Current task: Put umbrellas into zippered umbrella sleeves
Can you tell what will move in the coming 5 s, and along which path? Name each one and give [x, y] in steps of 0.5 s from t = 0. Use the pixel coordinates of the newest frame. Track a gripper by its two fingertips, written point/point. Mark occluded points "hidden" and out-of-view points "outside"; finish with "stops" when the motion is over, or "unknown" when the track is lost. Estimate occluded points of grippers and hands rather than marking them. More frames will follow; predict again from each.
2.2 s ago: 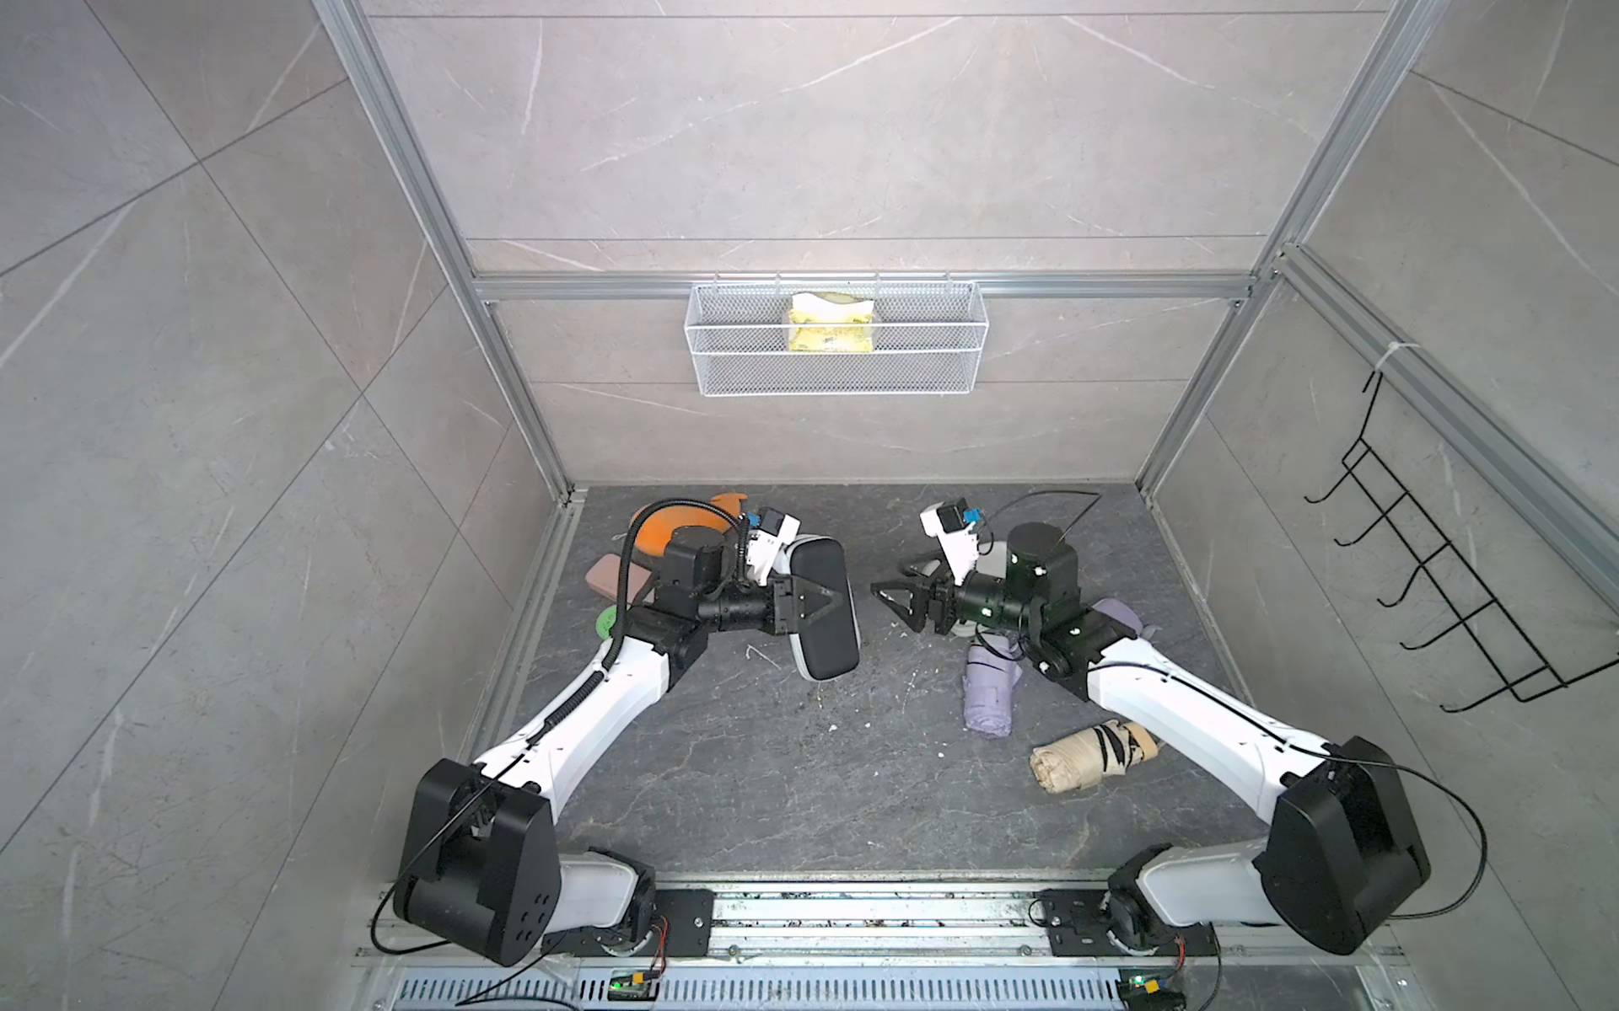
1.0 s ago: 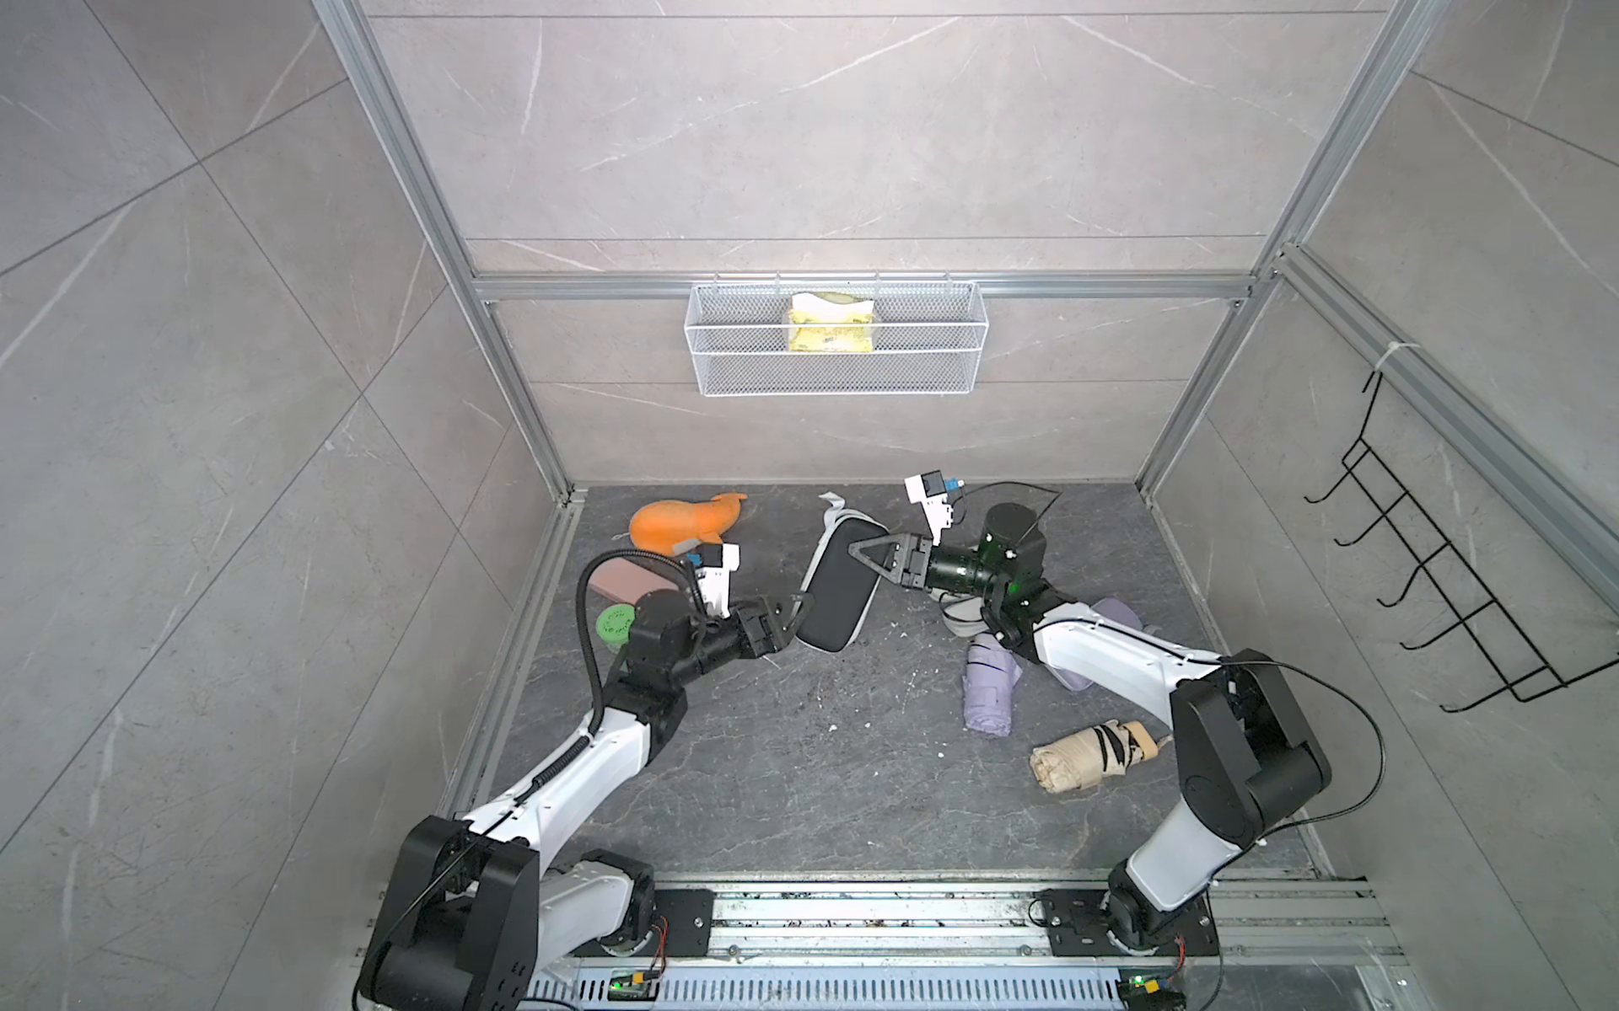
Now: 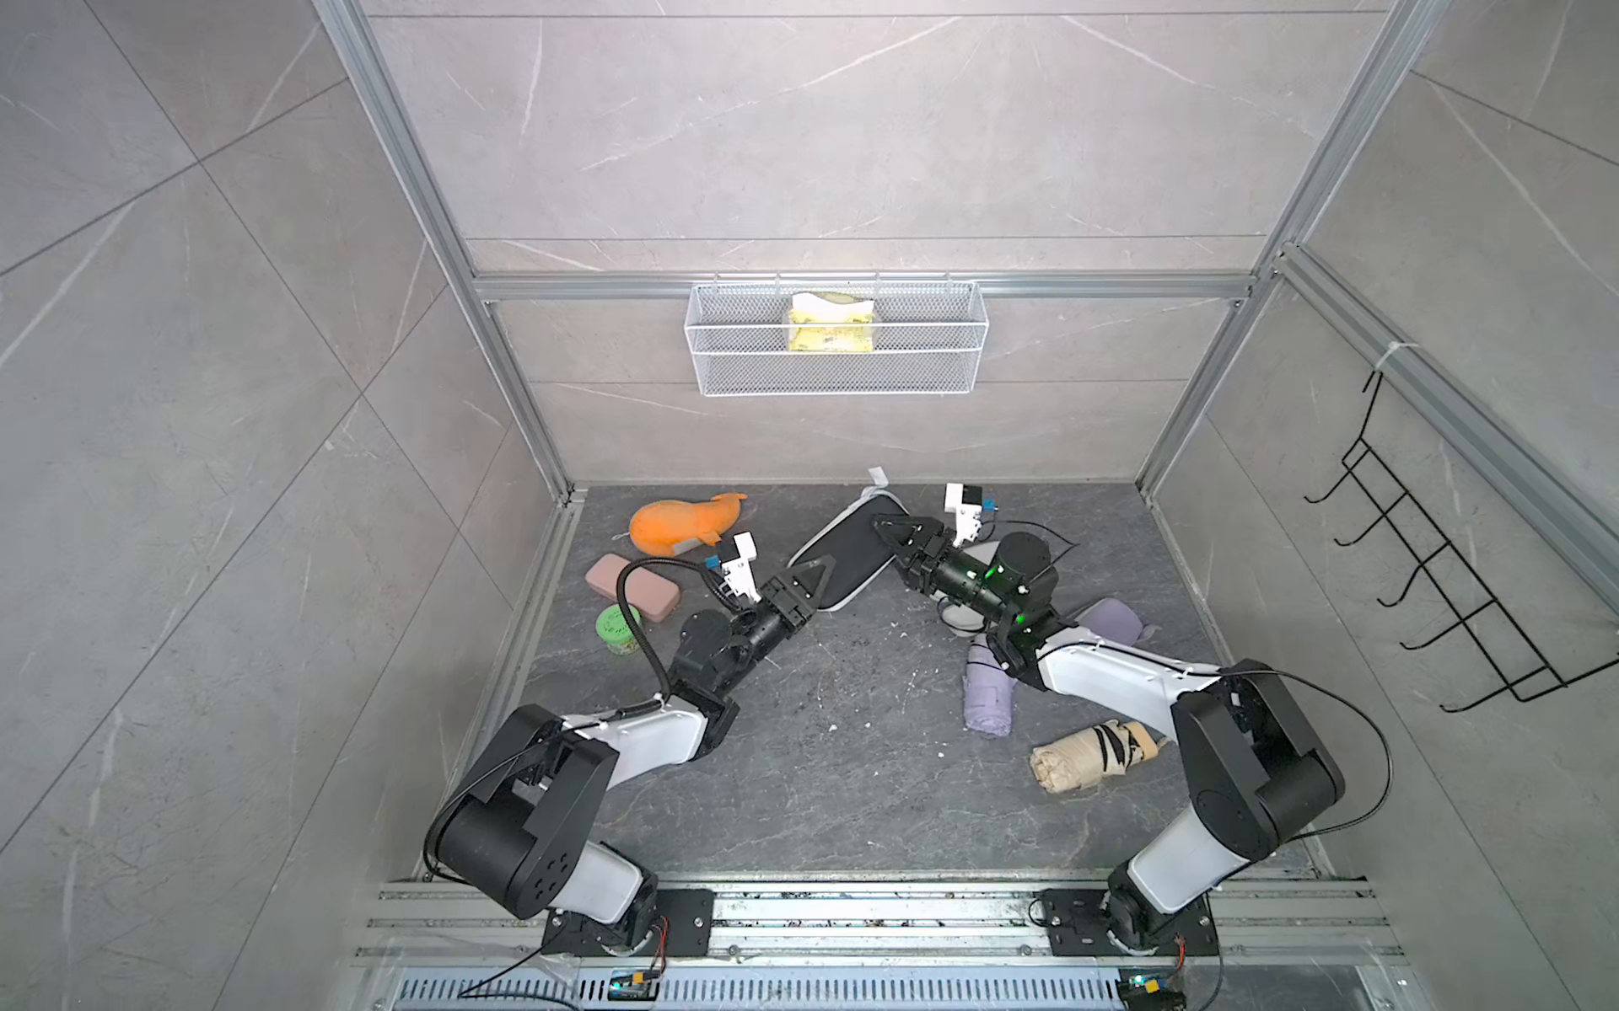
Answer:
black zippered umbrella sleeve: [847, 548] [840, 546] [863, 542] [873, 542] [874, 542] [874, 541] [856, 558] [833, 567] [826, 581] stops
robot's left gripper: [825, 564]/[830, 558] [821, 559]/[827, 552] [851, 559]/[859, 554] [849, 558]/[858, 553] [854, 561]/[863, 556] [853, 559]/[862, 554] [833, 565]/[842, 558] [804, 587]/[813, 580] [795, 595]/[805, 591] [802, 594]/[811, 593] [776, 568]/[802, 567]
robot's right gripper: [873, 520]/[876, 536] [845, 637]/[861, 633] [830, 622]/[844, 614] [839, 612]/[853, 606] [841, 619]/[866, 608] [845, 603]/[851, 600] [867, 592]/[868, 592] [896, 570]/[897, 569] [891, 557]/[919, 535] [873, 576]/[884, 571] [858, 563]/[859, 564]

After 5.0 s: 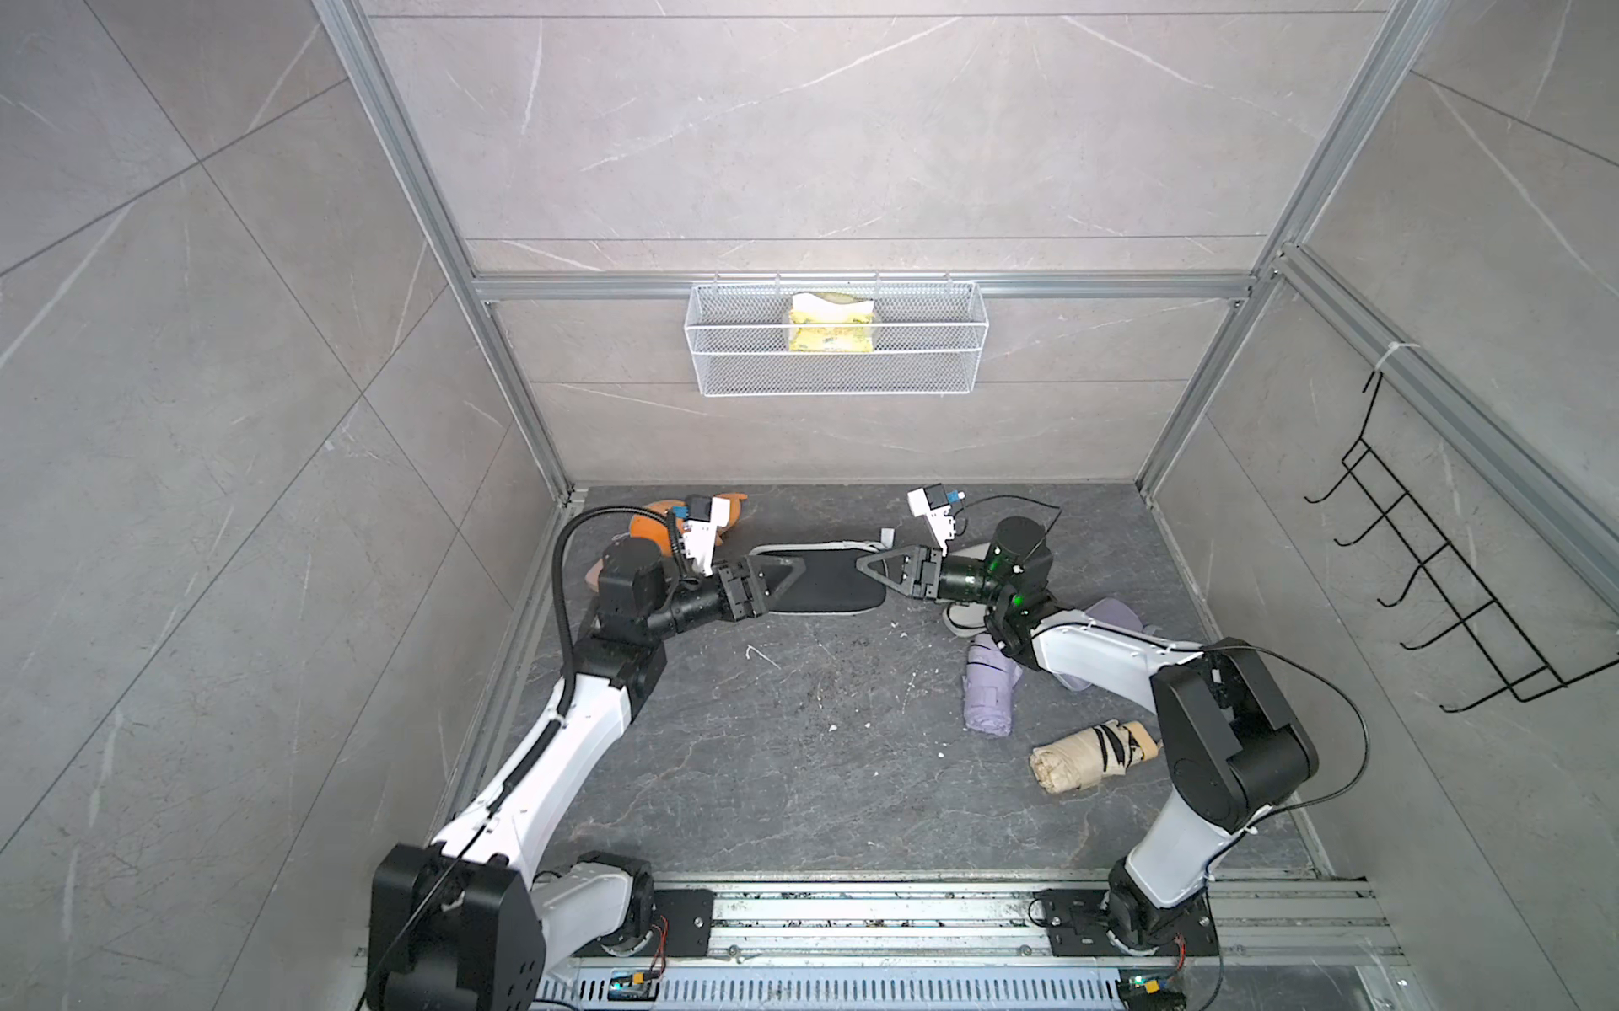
black zippered umbrella sleeve: [817, 579] [790, 562] [782, 551] [788, 547] [797, 546] [797, 554] [797, 561] [782, 574] stops
robot's left gripper: [776, 568]/[802, 567] [779, 595]/[805, 573] [798, 557]/[803, 551] [792, 541]/[799, 536] [806, 554]/[812, 547] [807, 560]/[813, 552] [806, 570]/[812, 562] [789, 585]/[795, 577] stops
robot's right gripper: [858, 563]/[859, 564] [838, 559]/[840, 567] [849, 564]/[850, 583] [845, 622]/[857, 615] [846, 594]/[858, 585] [850, 591]/[859, 583] [859, 583]/[859, 582] [871, 591]/[879, 583] [839, 655]/[857, 632] [828, 625]/[838, 613] [834, 616]/[835, 615]

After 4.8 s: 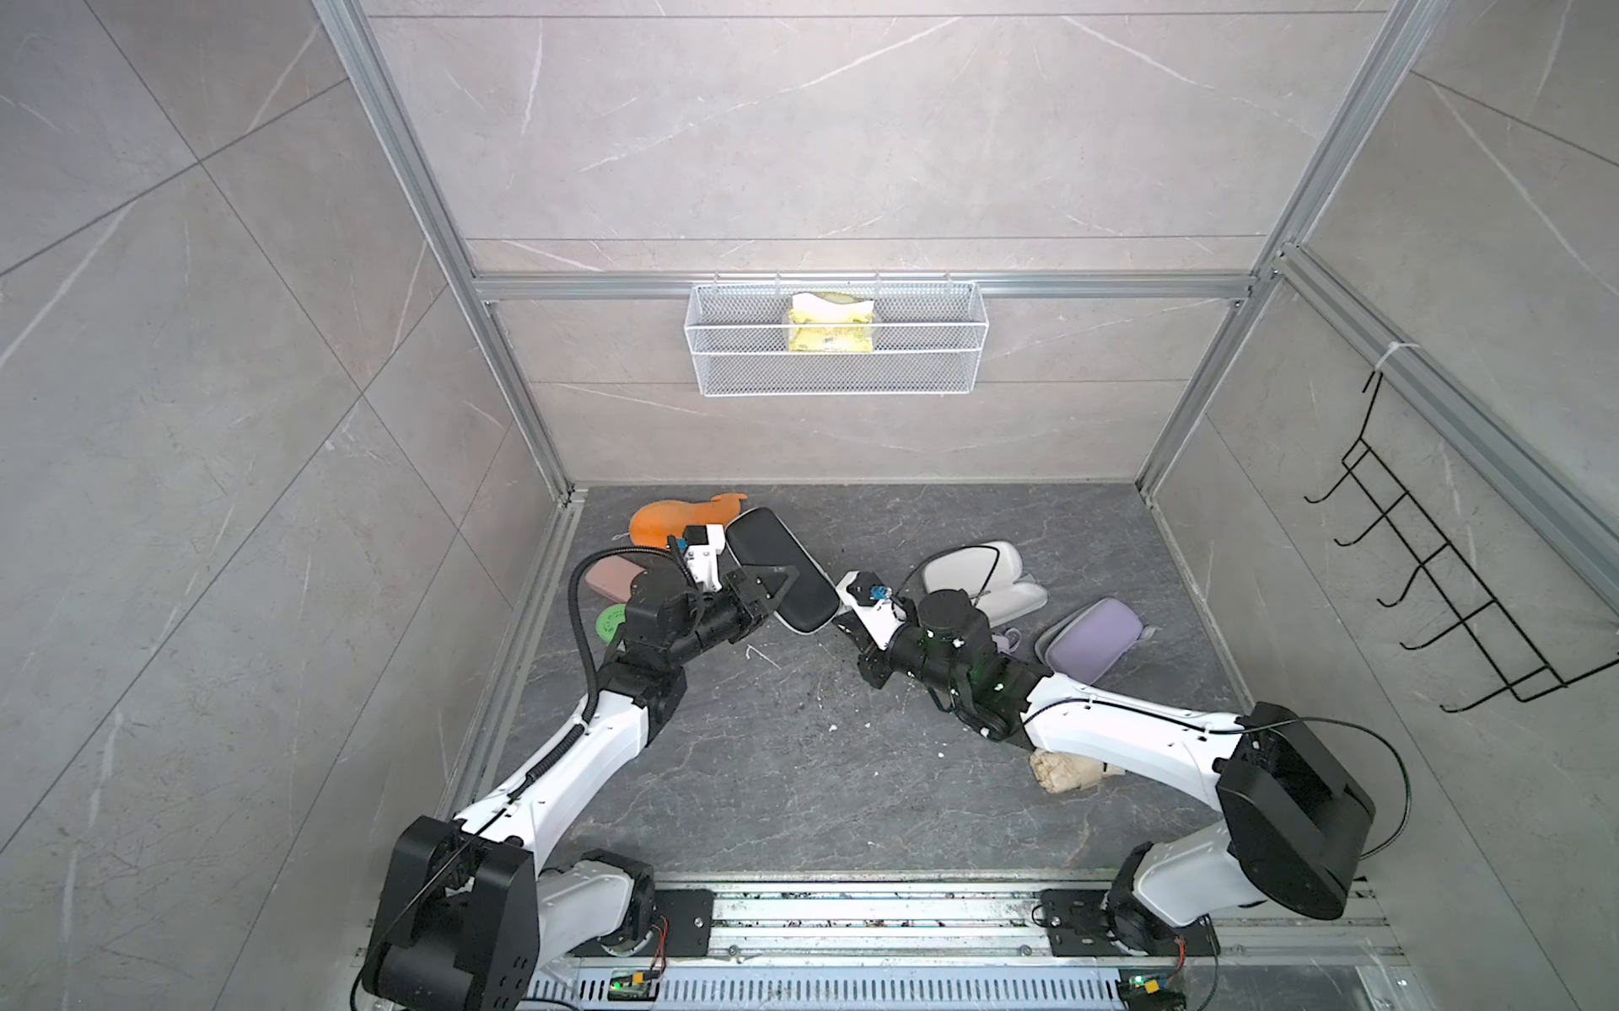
black zippered umbrella sleeve: [784, 571] [782, 574] [790, 599] [802, 610] [789, 627] [722, 686] [682, 721] stops
beige sleeve with grey lining: [984, 586] [984, 586] [984, 586] [984, 586] [984, 586] [984, 586] [984, 586] [984, 586] [984, 586] [977, 581] [901, 614]
robot's left gripper: [791, 581]/[797, 573] [788, 585]/[796, 578] [794, 611]/[802, 607] [811, 614]/[819, 611] [734, 587]/[763, 570] [661, 603]/[707, 583] [660, 601]/[707, 583] [713, 607]/[761, 600] [792, 627]/[840, 636] [786, 620]/[836, 628] [736, 616]/[790, 612]
robot's right gripper: [832, 618]/[834, 616] [837, 597]/[838, 596] [874, 599]/[914, 579] [807, 648]/[824, 640] [817, 624]/[823, 628] [689, 726]/[703, 733] [708, 737]/[746, 756] [910, 611]/[958, 631] [999, 597]/[1041, 627] [1002, 605]/[1018, 618] [914, 593]/[919, 594]

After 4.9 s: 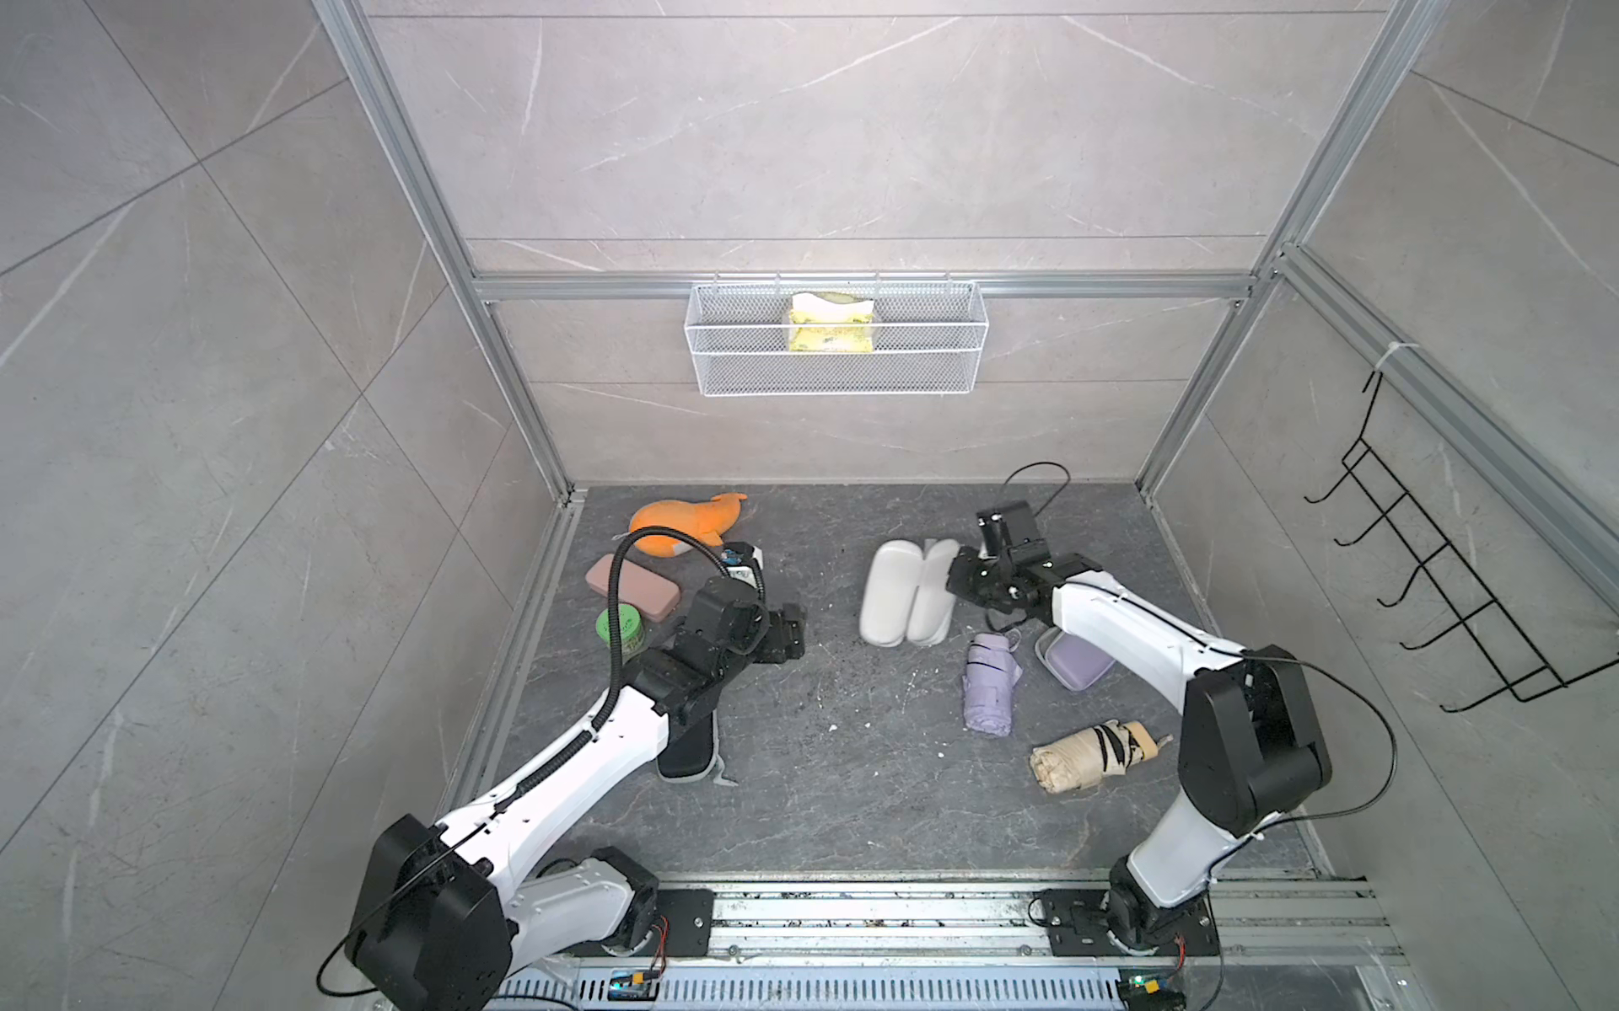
beige sleeve with grey lining: [911, 591] [860, 705] stops
beige folded umbrella: [1093, 756] [1093, 756] [1093, 756] [1093, 756] [1093, 751] [1078, 710] [928, 721] [857, 728] [850, 734] stops
robot's left gripper: [747, 613]/[802, 612] [745, 661]/[794, 650] [760, 675]/[810, 668] [761, 678]/[811, 671] [759, 687]/[808, 677] [766, 677]/[816, 666] [777, 688]/[820, 678] [795, 715]/[808, 710] [807, 718]/[812, 715] stops
robot's right gripper: [954, 579]/[960, 581] [887, 675]/[906, 677] [1027, 676]/[1090, 705] [1081, 737]/[1143, 787] [1068, 737]/[1100, 773] [1061, 699]/[1082, 721] [896, 699]/[917, 699] [829, 744]/[851, 743] [844, 730]/[894, 716] [853, 791]/[900, 758] [859, 769]/[878, 755]

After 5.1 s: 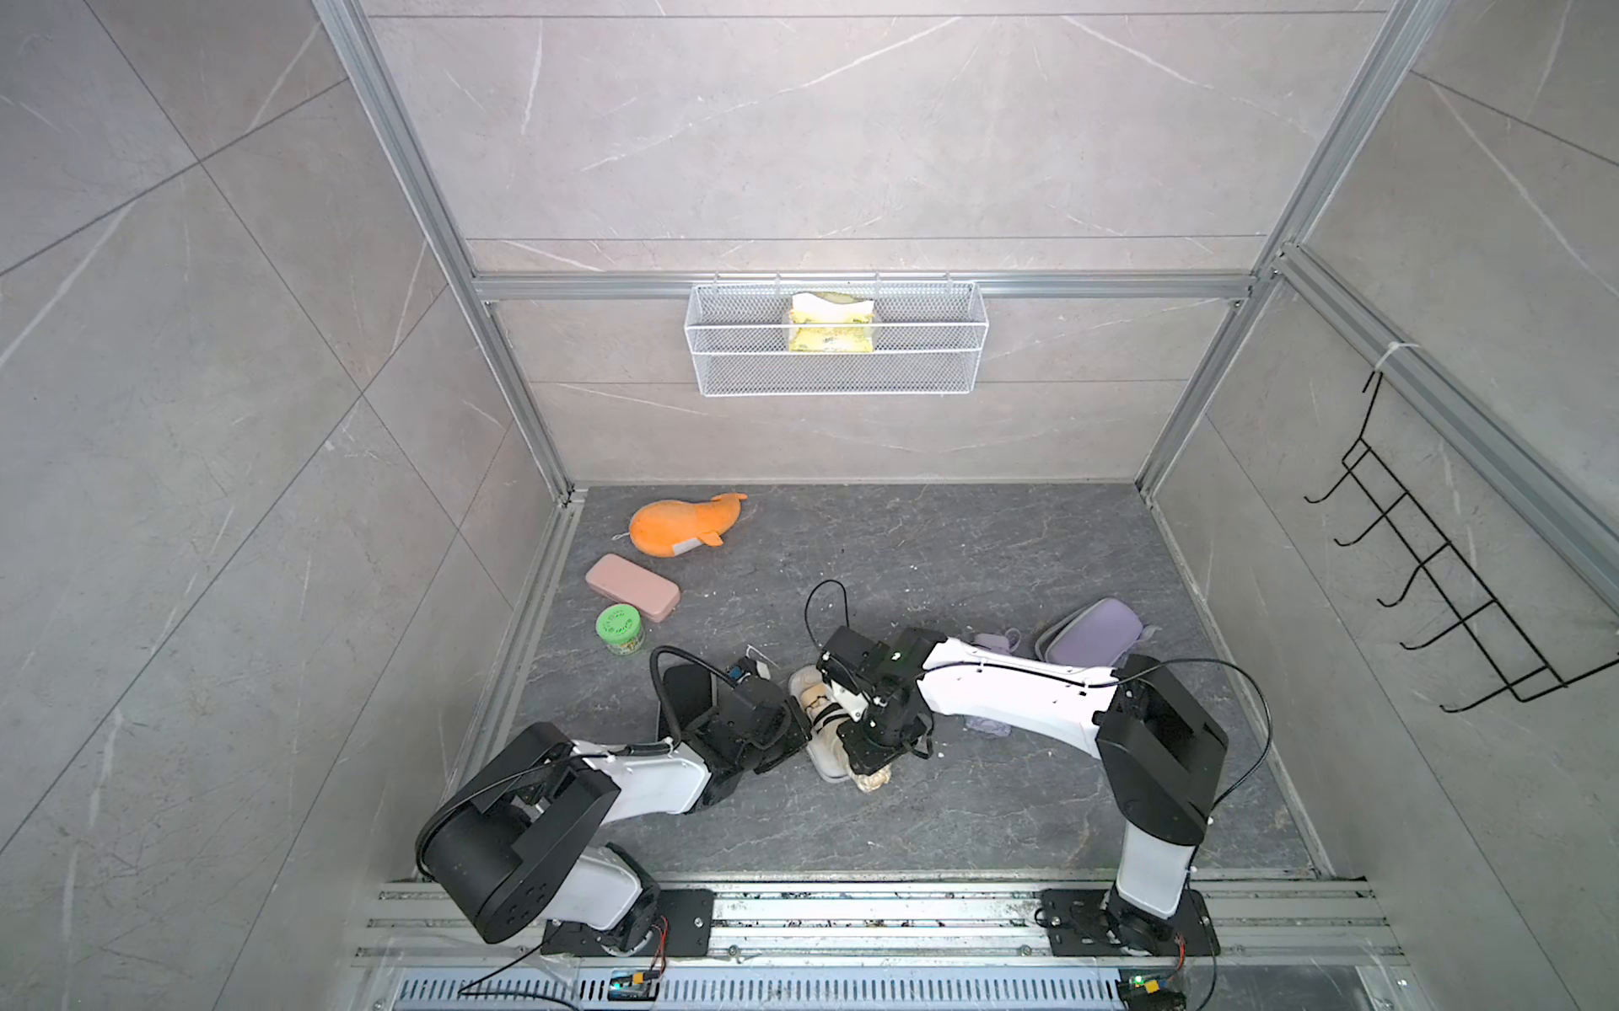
beige folded umbrella: [845, 736] [842, 736] [841, 735] [835, 734] [831, 726] [829, 714] [827, 705] stops
robot's left gripper: [809, 724]/[810, 723] [809, 728]/[812, 727] [810, 729]/[812, 728] [805, 727]/[806, 726] [801, 727]/[803, 726] [787, 732]/[808, 725] [781, 722]/[815, 710] [756, 674]/[790, 657] [779, 651]/[812, 638] [793, 650]/[816, 639] [768, 647]/[802, 628]
robot's right gripper: [858, 769]/[877, 757] [849, 767]/[868, 759] [847, 768]/[867, 761] [834, 765]/[854, 760] [828, 761]/[847, 758] [826, 741]/[846, 737] [820, 738]/[857, 730] [835, 745]/[874, 731] [835, 757]/[853, 752] [829, 762]/[842, 758] [847, 713]/[886, 705]

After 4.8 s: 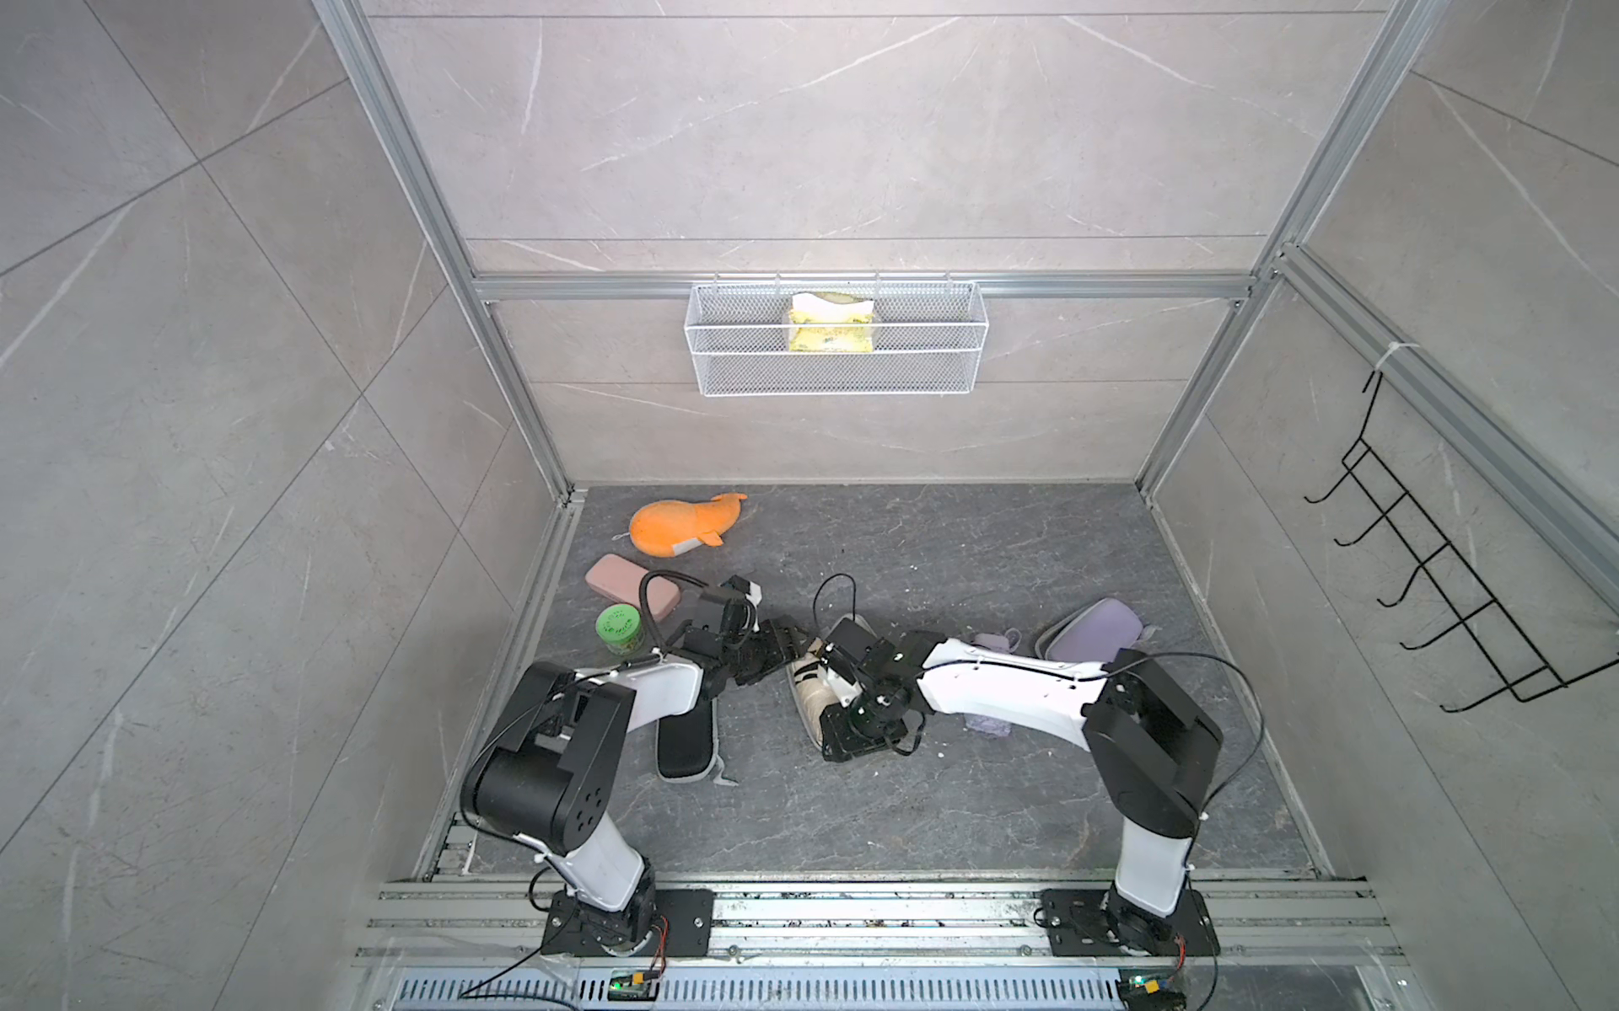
robot's left gripper: [782, 655]/[812, 638] [761, 683]/[794, 660] [793, 696]/[816, 679] [775, 691]/[792, 677] [774, 698]/[810, 673] [790, 692]/[816, 675] [809, 694]/[835, 678] [819, 687]/[843, 672] [832, 683]/[849, 674] [844, 686]/[858, 678] [840, 693]/[853, 687]
robot's right gripper: [827, 756]/[854, 747] [881, 653]/[927, 656] [832, 672]/[866, 676] [800, 700]/[832, 701] [800, 699]/[831, 702] [843, 685]/[875, 693] [842, 695]/[858, 700] [848, 699]/[858, 702] [854, 697]/[869, 701] [866, 702]/[885, 707] [858, 716]/[877, 719]

